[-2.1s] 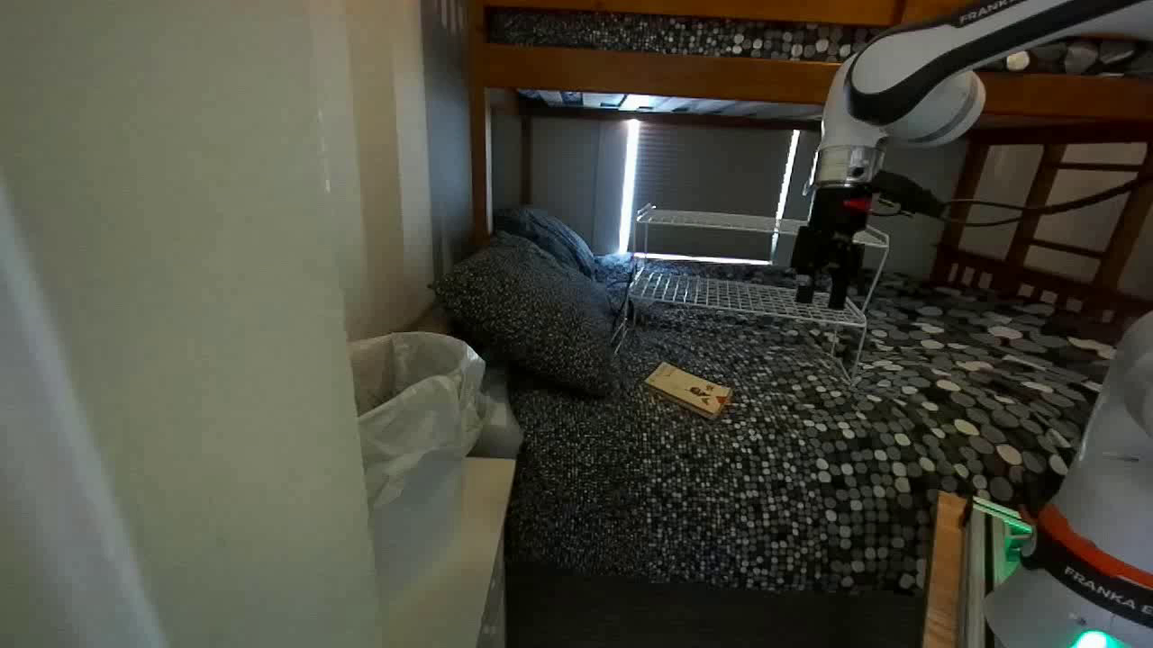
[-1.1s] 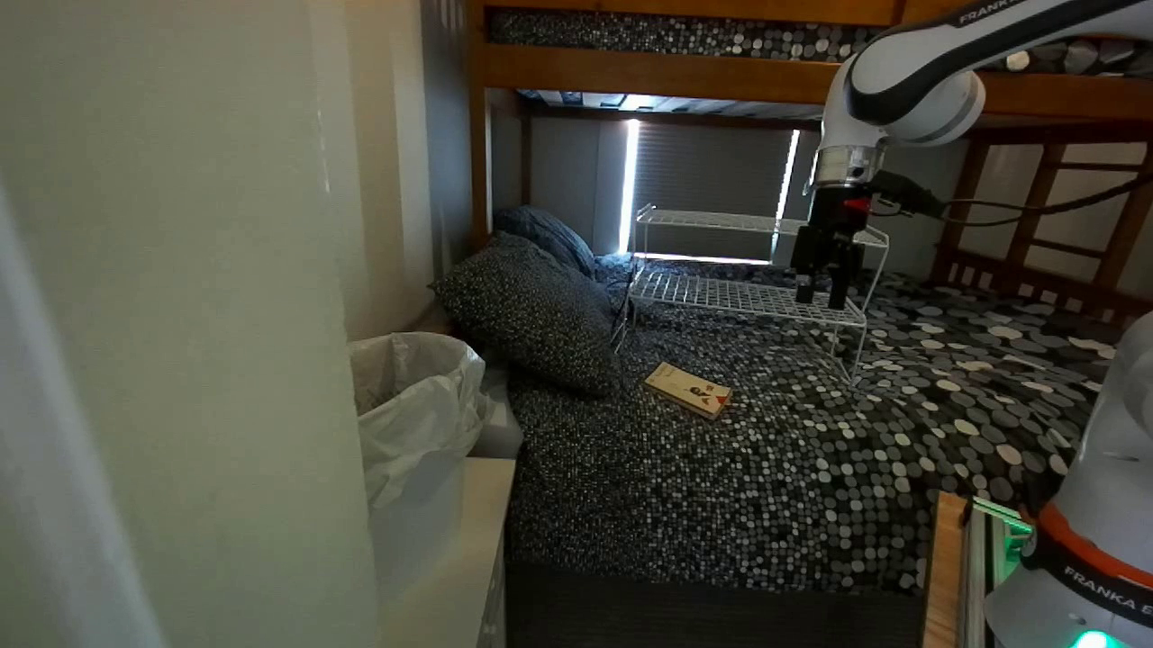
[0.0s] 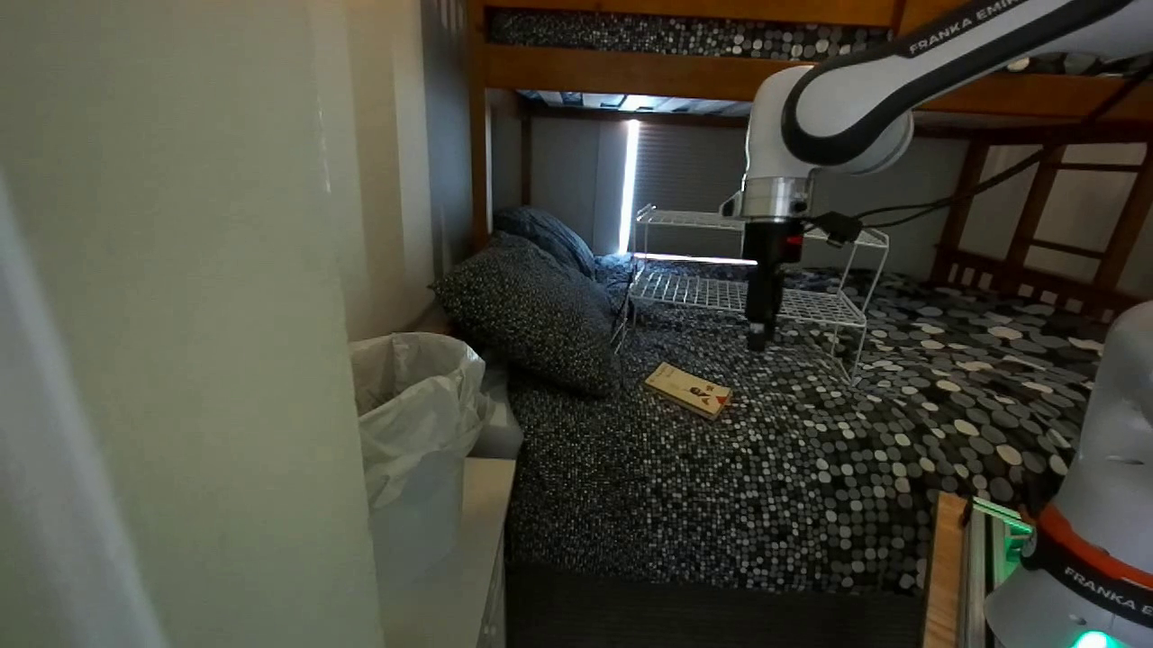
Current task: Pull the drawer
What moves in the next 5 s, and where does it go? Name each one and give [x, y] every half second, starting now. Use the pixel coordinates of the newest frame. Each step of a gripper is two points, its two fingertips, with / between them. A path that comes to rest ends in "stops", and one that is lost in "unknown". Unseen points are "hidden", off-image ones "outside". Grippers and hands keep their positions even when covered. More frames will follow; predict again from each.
gripper: [766, 338]/[757, 349] [697, 401]/[709, 430] [639, 453]/[655, 493] [600, 477]/[608, 521] [590, 478]/[596, 521] [585, 483]/[591, 527] [561, 528]/[564, 575] [539, 541]/[538, 589] [527, 548]/[523, 597] [515, 552]/[509, 600] [498, 557]/[490, 607]

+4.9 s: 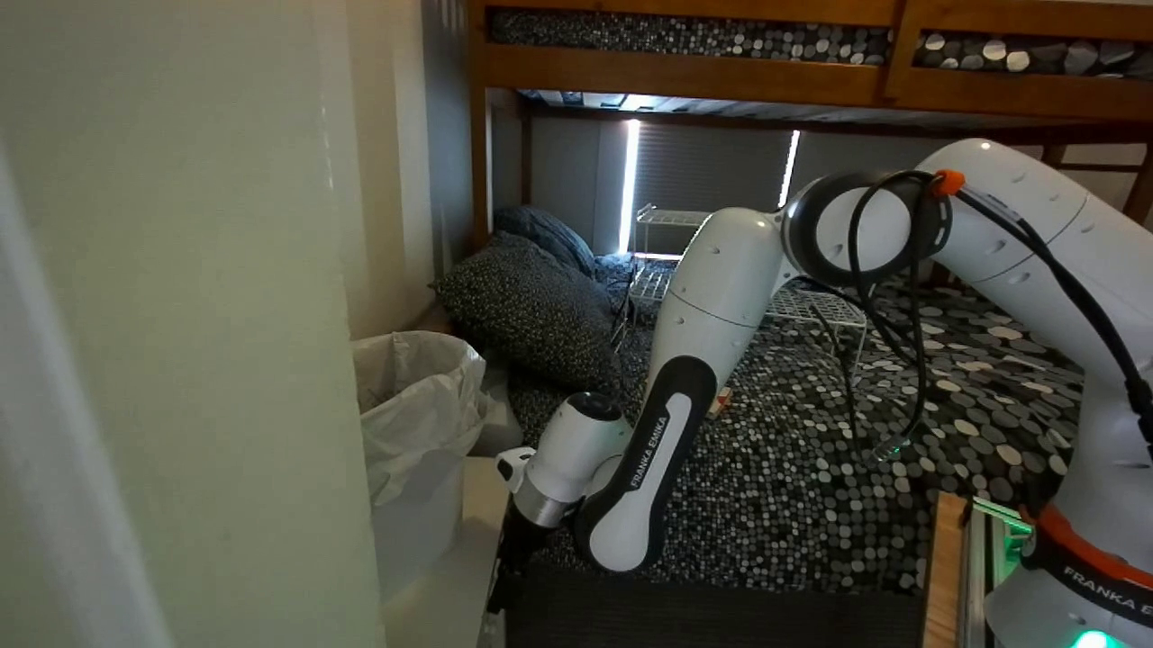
white drawer: [492, 599] [492, 599] [492, 599] [495, 598] [503, 594] [516, 589] [530, 583] [537, 581] stops
gripper: [500, 557]/[492, 606] [494, 569]/[487, 608] [489, 583]/[487, 596] [493, 583]/[491, 596] [524, 585]/[522, 597] [567, 596]/[566, 609] [586, 597]/[586, 609] [595, 595]/[595, 609] [599, 583]/[601, 624] [614, 549]/[609, 590] [625, 459]/[609, 490]

